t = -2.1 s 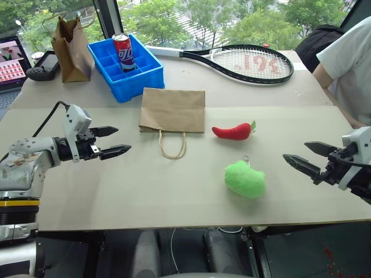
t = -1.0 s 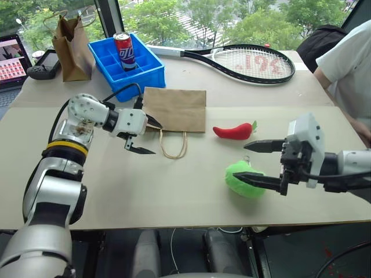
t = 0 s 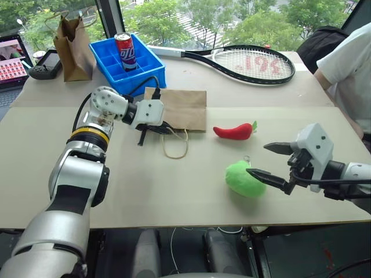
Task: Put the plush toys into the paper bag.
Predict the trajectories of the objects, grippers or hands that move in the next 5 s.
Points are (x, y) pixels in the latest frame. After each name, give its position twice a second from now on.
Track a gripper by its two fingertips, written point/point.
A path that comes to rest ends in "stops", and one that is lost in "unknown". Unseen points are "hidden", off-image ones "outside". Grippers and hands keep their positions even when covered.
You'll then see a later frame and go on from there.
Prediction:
brown paper bag: (174, 111) (183, 138) (180, 138) (178, 133) (175, 128) (175, 129) (177, 125) (180, 121) (184, 126) (185, 130) (184, 130)
green plush toy: (245, 180) (242, 178) (243, 178) (243, 178) (243, 178) (244, 178) (248, 179) (252, 179) (246, 150) (208, 137) (191, 139)
left gripper: (173, 133)/(174, 129) (195, 118)/(194, 115) (199, 124)/(197, 121) (191, 89)/(189, 87) (175, 55)/(173, 53) (186, 68)/(185, 65) (191, 74)/(190, 71) (196, 79)/(194, 77) (212, 87)/(210, 84) (229, 91)/(227, 88) (228, 92)/(226, 89)
right gripper: (246, 170)/(263, 147) (235, 171)/(252, 147) (189, 157)/(198, 146) (181, 152)/(188, 143) (181, 151)/(187, 143) (188, 153)/(195, 147) (213, 167)/(222, 158) (239, 181)/(250, 170) (239, 154)/(249, 145) (200, 143)/(209, 133) (185, 151)/(194, 134)

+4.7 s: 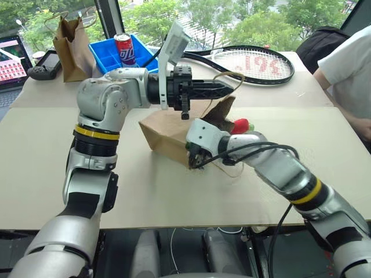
brown paper bag: (185, 131) (182, 130) (179, 130) (176, 131) (174, 131) (177, 131) (180, 131) (175, 132) (174, 135) stops
green plush toy: (193, 141) (189, 138) (185, 138) (181, 139) (179, 139) (182, 139) (185, 138) hidden (181, 142) stops
red chili pepper plush toy: (235, 127) (235, 127) (233, 127) (230, 126) (226, 126) (225, 128) (224, 129) (188, 131) hidden hidden hidden
left gripper: (234, 90)/(232, 87) (225, 93)/(223, 90) (216, 96)/(214, 93) (209, 98)/(207, 95) (207, 95)/(206, 92) (212, 92)/(211, 89) (217, 89)/(216, 86) (223, 84)/(221, 82) (223, 86)/(221, 83) stops
right gripper: (184, 147)/(192, 136) (185, 153)/(195, 133) (211, 142)/(226, 122) (242, 121)/(259, 112) (230, 122)/(237, 119) (233, 122)/(238, 120) (235, 122)/(238, 120) (194, 125)/(196, 122) (200, 133)/(212, 124) (211, 147)/(226, 134) (209, 166)/(219, 151)

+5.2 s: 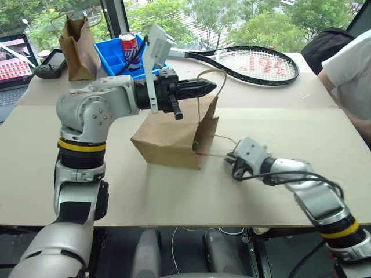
brown paper bag: (177, 134) (187, 124) (187, 131) (190, 136) (190, 136) (189, 136) (190, 140) (196, 149) (202, 158) (201, 160) (206, 167)
red chili pepper plush toy: hidden (195, 123) (185, 129) (196, 134) (196, 134) hidden hidden hidden hidden hidden hidden
left gripper: (217, 86)/(215, 83) (188, 67)/(186, 65) (184, 74)/(182, 71) (170, 69)/(157, 56) (157, 137)/(150, 116) (180, 152)/(170, 129) (188, 152)/(178, 134) (183, 147)/(178, 137) (179, 142)/(177, 140) (176, 145)/(175, 142) (181, 151)/(180, 148)
right gripper: (224, 159)/(227, 155) (214, 86)/(216, 83) (205, 100)/(207, 97) (230, 86)/(245, 61) (231, 132)/(239, 117) (198, 142)/(200, 140) (203, 148)/(205, 145) (240, 158)/(242, 156) (277, 169)/(279, 166) (272, 164)/(274, 162) (275, 163)/(277, 161)

